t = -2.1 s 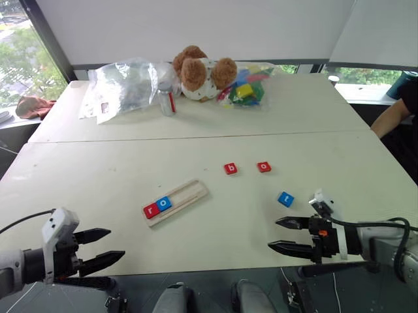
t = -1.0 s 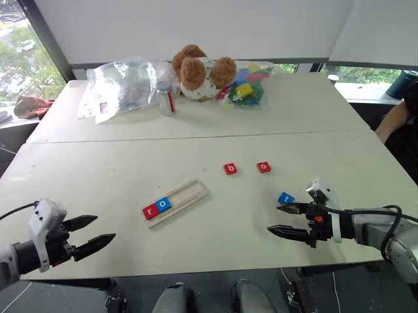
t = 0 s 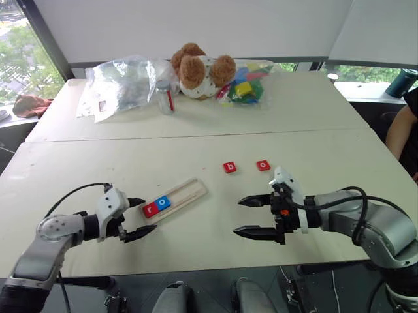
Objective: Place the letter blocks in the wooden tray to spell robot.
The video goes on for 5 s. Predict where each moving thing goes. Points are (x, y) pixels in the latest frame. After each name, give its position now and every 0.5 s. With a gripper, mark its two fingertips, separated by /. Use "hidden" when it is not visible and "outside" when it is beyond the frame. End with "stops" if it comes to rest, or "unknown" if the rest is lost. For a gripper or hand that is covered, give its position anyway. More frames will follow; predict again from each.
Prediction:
wooden tray: (174, 202) (176, 200) (183, 197) (204, 194) (207, 195) (202, 195) (198, 195) (198, 195) (200, 194) stops
red letter r block: (150, 210) (153, 208) (159, 203) (179, 194) (183, 195) (178, 193) (174, 193) (174, 193) (176, 192) stops
blue letter o block: (163, 203) (165, 201) (172, 198) (192, 193) (196, 193) (191, 193) (187, 192) (187, 192) (189, 192) stops
red letter b block: (229, 167) (231, 167) (232, 168) (234, 168) (233, 167) (228, 167) (225, 164) (233, 171) (248, 185) (256, 194) (257, 194)
left gripper: (146, 201)/(157, 226) (150, 199)/(160, 222) (158, 195)/(165, 217) (180, 185)/(181, 209) (185, 182)/(184, 209) (173, 184)/(172, 212) (159, 183)/(163, 212) (158, 181)/(166, 209) (165, 182)/(172, 210) (167, 183)/(175, 211) (160, 185)/(169, 213)
right gripper: (238, 203)/(233, 231) (240, 201)/(233, 228) (247, 197)/(237, 222) (265, 192)/(249, 211) (263, 180)/(243, 194) (245, 163)/(226, 175) (233, 158)/(220, 167) (239, 165)/(228, 172) (258, 177)/(243, 182) (267, 173)/(248, 182) (260, 177)/(253, 198)

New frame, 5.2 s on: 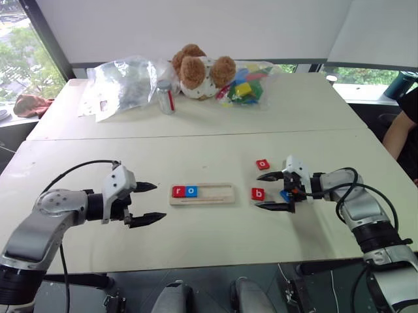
red letter b block: (257, 194) (240, 193) (219, 192) (208, 190) (202, 190) (200, 190) stops
red letter o block: (263, 164) (263, 164) (263, 164) hidden hidden hidden hidden hidden hidden (258, 163) (257, 175)
left gripper: (157, 186)/(167, 214) (155, 187)/(164, 213) (151, 187)/(160, 213) (151, 188)/(161, 213) (155, 189)/(164, 215) (155, 190)/(165, 216) (155, 191)/(165, 216) (160, 186)/(170, 211) (167, 180)/(176, 206) (173, 173)/(182, 200) (175, 176)/(183, 203)
right gripper: (257, 179)/(255, 205) (240, 182)/(239, 204) (219, 184)/(219, 200) (207, 184)/(208, 197) (201, 183)/(201, 196) (198, 180)/(199, 200) (195, 177)/(197, 204) (214, 171)/(212, 189) (238, 166)/(232, 176) (263, 160)/(251, 164) (264, 171)/(249, 175)

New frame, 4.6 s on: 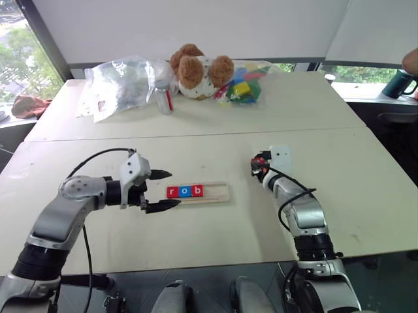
red letter o block: (258, 162) (257, 178) (255, 194) (254, 194) (255, 194) (254, 193) (227, 188) (213, 188) (209, 190) stops
left gripper: (172, 175)/(182, 202) (175, 176)/(184, 203) (178, 177)/(185, 205) (183, 185)/(188, 218) (184, 189)/(189, 223) (179, 190)/(184, 222) (161, 184)/(168, 212) (161, 181)/(168, 208) (167, 181)/(174, 207) (167, 180)/(176, 206) (168, 178)/(177, 205)
right gripper: (263, 160)/(251, 164) (265, 174)/(248, 178) (266, 188)/(245, 192) (267, 182)/(257, 200) (261, 183)/(258, 208) (256, 186)/(253, 201) (228, 182)/(228, 195) (214, 181)/(214, 195) (210, 182)/(210, 196) (205, 182)/(206, 197) (205, 170)/(206, 195)

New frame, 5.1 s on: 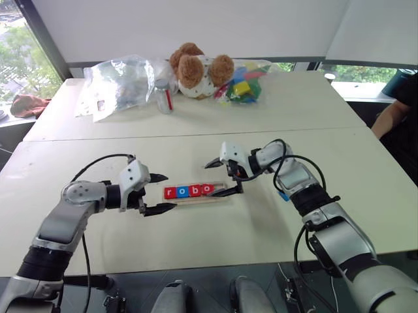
blue letter t block: (286, 194) hidden (287, 194) (286, 193) (287, 194) (286, 193) hidden (304, 190) (306, 190) hidden hidden
left gripper: (168, 178)/(178, 205) (169, 179)/(178, 205) (171, 180)/(180, 205) (188, 181)/(195, 209) (196, 183)/(202, 213) (198, 185)/(204, 214) (197, 185)/(204, 214) (200, 184)/(207, 213) (203, 188)/(211, 217) (198, 186)/(206, 214) (193, 184)/(201, 212)
right gripper: (204, 168)/(206, 195) (204, 168)/(208, 196) (203, 166)/(206, 193) (257, 176)/(243, 188) (293, 186)/(270, 189) (291, 187)/(267, 189) (289, 191)/(269, 192) (301, 190)/(276, 196) (319, 199)/(291, 211) (311, 194)/(294, 202) (304, 189)/(297, 193)

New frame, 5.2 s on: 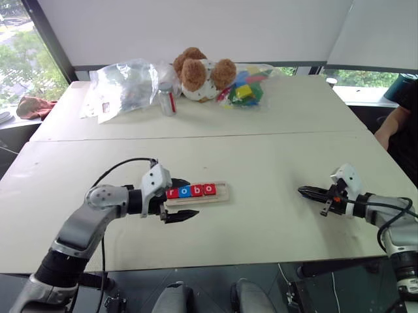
blue letter t block: hidden (309, 192) (307, 190) (290, 187) (265, 189) (264, 191) (268, 190) (268, 189) (267, 188) (238, 185) (225, 184)
left gripper: (191, 183)/(199, 211) (192, 182)/(200, 210) (190, 182)/(199, 211) (186, 182)/(195, 210) (183, 180)/(192, 207) (182, 177)/(191, 204) (177, 181)/(183, 209) (172, 184)/(177, 214) (165, 186)/(171, 216) (161, 184)/(167, 212) (161, 185)/(168, 212)
right gripper: (301, 187)/(298, 190) (305, 182)/(297, 193) (307, 183)/(298, 196) (293, 182)/(283, 189) (271, 184)/(258, 188) (276, 179)/(257, 184) (287, 178)/(273, 196) (280, 178)/(275, 203) (269, 180)/(266, 196) (239, 178)/(239, 192) (226, 177)/(227, 191)

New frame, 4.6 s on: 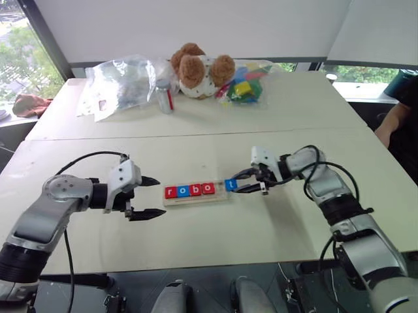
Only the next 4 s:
blue letter t block: (231, 185) (224, 184) (219, 185) (218, 184) (220, 184) (217, 187) stops
left gripper: (161, 183)/(167, 211) (162, 185)/(168, 213) (163, 184)/(171, 211) (164, 183)/(172, 210) (165, 182)/(173, 210) (166, 182)/(174, 209) (166, 181)/(175, 208) stops
right gripper: (232, 177)/(232, 191) (225, 177)/(226, 191) (220, 178)/(222, 192) (218, 178)/(220, 191) (220, 178)/(222, 191) (217, 180)/(219, 194) (217, 169)/(218, 193) (218, 172)/(220, 199) (218, 181)/(219, 208)

